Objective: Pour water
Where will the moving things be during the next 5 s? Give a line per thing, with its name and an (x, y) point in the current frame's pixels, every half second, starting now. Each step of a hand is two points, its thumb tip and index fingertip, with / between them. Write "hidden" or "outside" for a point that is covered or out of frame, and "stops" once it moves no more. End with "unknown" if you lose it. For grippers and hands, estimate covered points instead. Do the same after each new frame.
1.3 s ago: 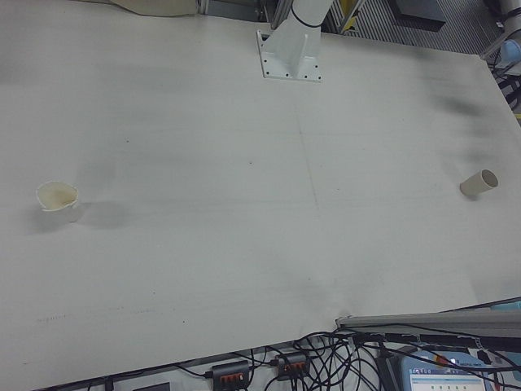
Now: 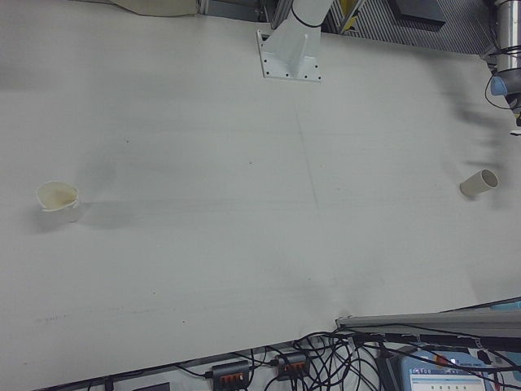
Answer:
narrow beige cup: (479, 182) (479, 182) (479, 182) (479, 182) (479, 182) (479, 182) (479, 182) (479, 182) (484, 179) (489, 176) (492, 174)
left robot hand: outside outside outside (15, 63)/(0, 102) (16, 63)/(0, 102) (15, 63)/(0, 102) (15, 63)/(0, 102) (14, 65)/(0, 104) (23, 105)/(7, 149) (32, 145)/(14, 194) (42, 170)/(22, 223)
right robot hand: (510, 133)/(519, 175) (499, 140)/(518, 186) (488, 147)/(516, 197) (480, 154)/(513, 205) (478, 159)/(513, 208) (474, 163)/(503, 202) (471, 168)/(493, 195) (468, 173)/(484, 189) (472, 170)/(487, 186) (477, 168)/(490, 183) (480, 166)/(492, 180)

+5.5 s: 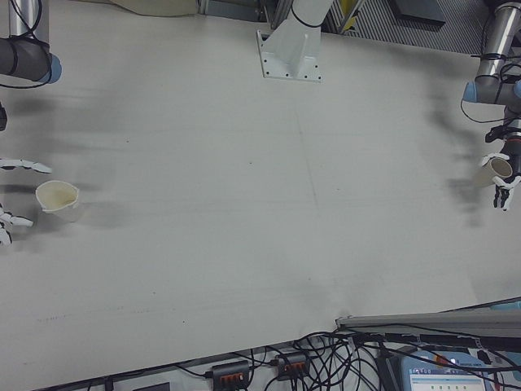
wide white paper cup: (60, 201) (60, 201) (76, 194) (94, 186) (135, 156) (210, 95) (281, 69) (346, 98) (340, 106) (247, 132) (123, 167)
narrow beige cup: (493, 173) (495, 171) (496, 169) (496, 167) (475, 164) (424, 161) (375, 155) (331, 143) (333, 140) (373, 148) (425, 161)
left robot hand: (51, 171)/(33, 223) (61, 180)/(51, 220) (79, 176)/(77, 210) (97, 172)/(103, 200) (140, 145)/(150, 174) (216, 88)/(228, 124) (289, 68)/(300, 103) (358, 106)/(360, 126) (351, 112)/(355, 132) (258, 133)/(263, 151) (136, 162)/(141, 176)
right robot hand: (480, 165)/(493, 178) (482, 164)/(495, 177) (483, 161)/(496, 174) (484, 159)/(497, 172) (464, 155)/(475, 169) (413, 150)/(419, 166) (365, 143)/(367, 159) (321, 132)/(321, 146) (324, 131)/(323, 149) (363, 140)/(365, 159) (415, 153)/(421, 170)

